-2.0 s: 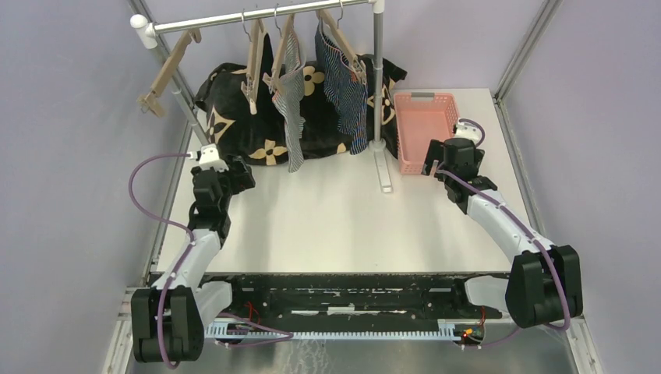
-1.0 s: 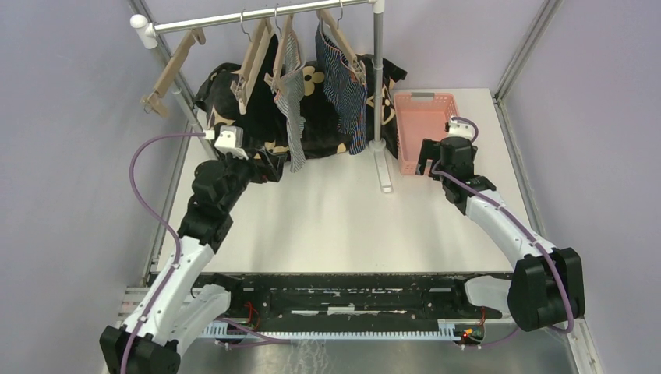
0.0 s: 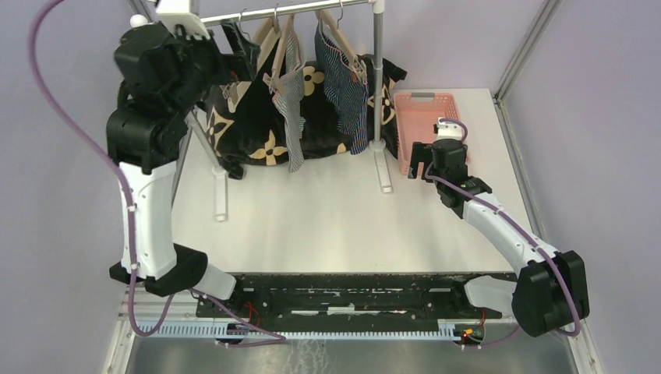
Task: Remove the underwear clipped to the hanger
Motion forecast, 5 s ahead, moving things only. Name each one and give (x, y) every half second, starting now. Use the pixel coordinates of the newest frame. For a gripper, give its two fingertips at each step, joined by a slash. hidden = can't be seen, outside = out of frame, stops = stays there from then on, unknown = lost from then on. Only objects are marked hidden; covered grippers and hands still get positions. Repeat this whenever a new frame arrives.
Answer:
wooden clip hanger: (251, 61) (251, 61) (252, 61) (252, 61) (253, 61) (251, 61) (247, 61) (244, 60) (232, 57) (237, 104) (246, 165)
black underwear with beige waistband: (260, 83) (260, 83) (260, 83) (260, 83) (261, 83) (260, 83) (258, 83) (256, 82) (248, 80) (250, 129) (258, 179)
robot's left gripper: (218, 46)/(257, 46) (209, 67)/(249, 66) (218, 59)/(255, 60) (222, 52)/(252, 54) (237, 66)/(256, 68) (234, 56)/(253, 57) (242, 59)/(249, 59) (243, 63)/(246, 64) (229, 55)/(231, 55) (235, 105)/(238, 105) (245, 176)/(247, 176)
robot's right gripper: (414, 164)/(444, 166) (415, 163)/(444, 164) (413, 162)/(443, 163) (411, 162)/(441, 161) (408, 162)/(438, 161) (402, 166)/(432, 163) (402, 166)/(431, 163) (401, 167)/(430, 163) (401, 167)/(430, 163) (400, 167)/(429, 163) (392, 165)/(421, 159)

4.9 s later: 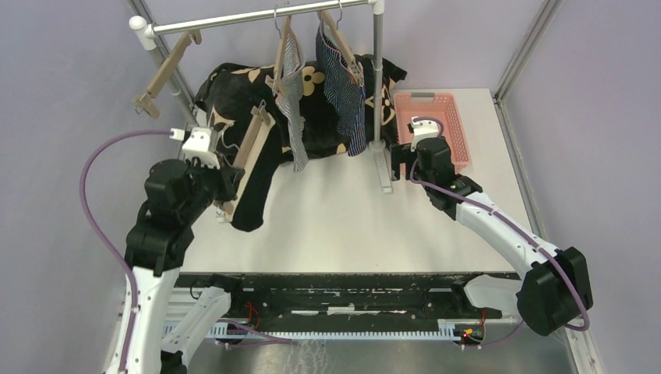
wooden clip hanger: (243, 160) (270, 202) (292, 200) (305, 191) (315, 184) (319, 178) (328, 166) (343, 157) (345, 150) stops
black underwear with beige waistband: (255, 175) (286, 220) (306, 223) (317, 216) (317, 219) (308, 230) (316, 222) (328, 222) stops
robot's left gripper: (242, 168)/(243, 169) (268, 211)/(270, 212) (287, 211)/(288, 212) (302, 202)/(303, 203) (305, 195)/(306, 196) (307, 193)/(308, 194) (318, 177)/(318, 178) (338, 168)/(338, 169) (337, 163)/(338, 164) (340, 164)/(340, 165) (342, 173)/(343, 174)
robot's right gripper: (394, 163)/(423, 158) (378, 174)/(404, 163) (354, 181)/(368, 164) (340, 166)/(346, 148) (341, 164)/(345, 153) (342, 164)/(347, 151) (354, 160)/(364, 144) (347, 157)/(353, 144) (354, 165)/(360, 147) (349, 163)/(356, 146) (348, 157)/(354, 145)

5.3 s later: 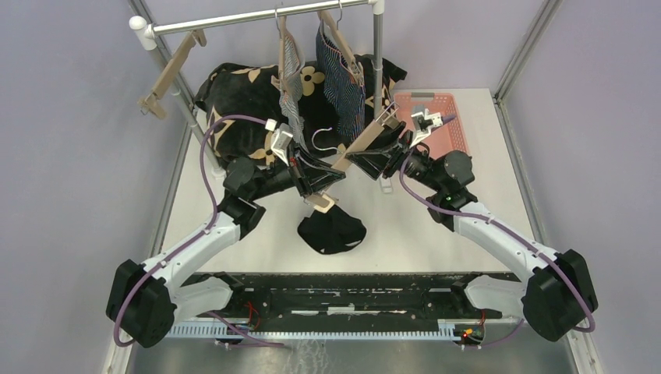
black underwear with beige waistband: (332, 226) (336, 225) (340, 224) (339, 223) (338, 223) (341, 225) (345, 231) stops
robot's left gripper: (346, 173)/(346, 174) (348, 170)/(349, 172) (331, 167)/(342, 189) (339, 179)/(343, 187) (340, 184)/(343, 190) (334, 175)/(341, 190) (334, 188)/(337, 192) (322, 172)/(336, 194) (333, 174)/(339, 186) (341, 181)/(341, 182) (341, 183)/(341, 184)

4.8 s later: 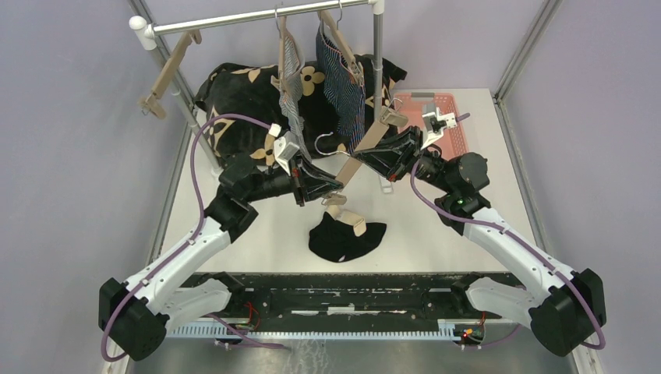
wooden clip hanger: (357, 156) (334, 140) (248, 120) (221, 116) (250, 82) (225, 75) (221, 63) (214, 60) (217, 64) (207, 62) (209, 54)
robot's left gripper: (343, 182)/(343, 183) (327, 181)/(327, 182) (244, 161)/(244, 161) (226, 155)/(227, 155) (245, 106)/(245, 106) (226, 100)/(227, 100) (220, 88)/(221, 88) (213, 84)/(214, 84) (218, 91)/(218, 91) (208, 86)/(209, 86) (213, 74)/(214, 74)
robot's right gripper: (354, 150)/(354, 150) (356, 158)/(358, 150) (361, 160)/(367, 152) (365, 160)/(371, 152) (371, 161)/(378, 153) (360, 171)/(369, 163) (335, 219)/(348, 207) (331, 236)/(345, 223) (335, 232)/(335, 232) stops

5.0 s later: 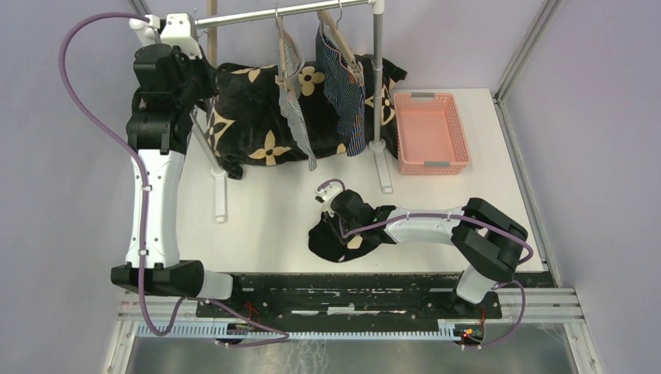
wooden clip hanger: (210, 54) (212, 54) (214, 55) (214, 60) (211, 67) (205, 68) stops
black underwear with beige waistband: (345, 237) (344, 237) (343, 237) (334, 235) (352, 200) (405, 141) (425, 122) (430, 113) (435, 104) (421, 122) (420, 139)
robot's left gripper: (213, 70)/(214, 70) (217, 68)/(218, 68) (204, 73)/(231, 71) (194, 73)/(229, 69) (188, 87)/(225, 84) (173, 90)/(214, 92) (217, 62)/(250, 74) (272, 38)/(303, 47) (268, 42)/(301, 47) (273, 49)/(304, 54) (283, 50)/(313, 55)
robot's right gripper: (335, 232)/(335, 232) (334, 231)/(334, 231) (334, 229)/(334, 229) (339, 216)/(339, 216) (361, 169)/(361, 169) (427, 94)/(427, 94) (435, 89)/(435, 89) (439, 95)/(439, 95) (446, 73)/(446, 73) (438, 88)/(438, 88) (411, 135)/(438, 133)

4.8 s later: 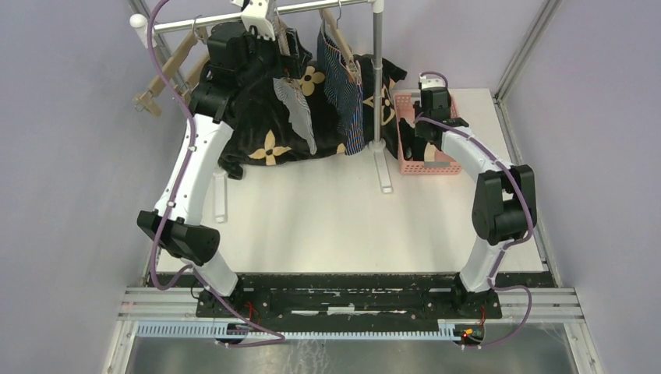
wooden clip hanger: (198, 68) (203, 68) (203, 68) (206, 68) (207, 68) (208, 68) (209, 68) (211, 68) stops
wooden clip hanger: (285, 54) (282, 55) (277, 56) (274, 56) (278, 52) (281, 50) (272, 50) (265, 56) (269, 93) (283, 148) (303, 174)
grey striped underwear: (295, 93) (294, 93) (288, 96) (282, 97) (290, 87) (299, 80) (298, 75) (296, 76) (301, 96) (325, 158) (346, 195)
robot's left gripper: (280, 50)/(310, 55) (277, 52)/(308, 56) (255, 52)/(288, 53) (263, 53)/(282, 54) (274, 57)/(279, 58) (280, 56)/(282, 56) (271, 56)/(273, 56) (263, 67)/(265, 68) (266, 113)/(267, 113) (271, 169)/(273, 170) (292, 188)/(293, 189)
robot's right gripper: (421, 127)/(432, 126) (409, 143)/(436, 142) (404, 141)/(431, 139) (400, 142)/(427, 139) (402, 142)/(430, 139) (410, 131)/(440, 128) (409, 129)/(439, 126) (410, 125)/(442, 121) (407, 133)/(438, 128) (388, 148)/(414, 135) (372, 155)/(388, 134)

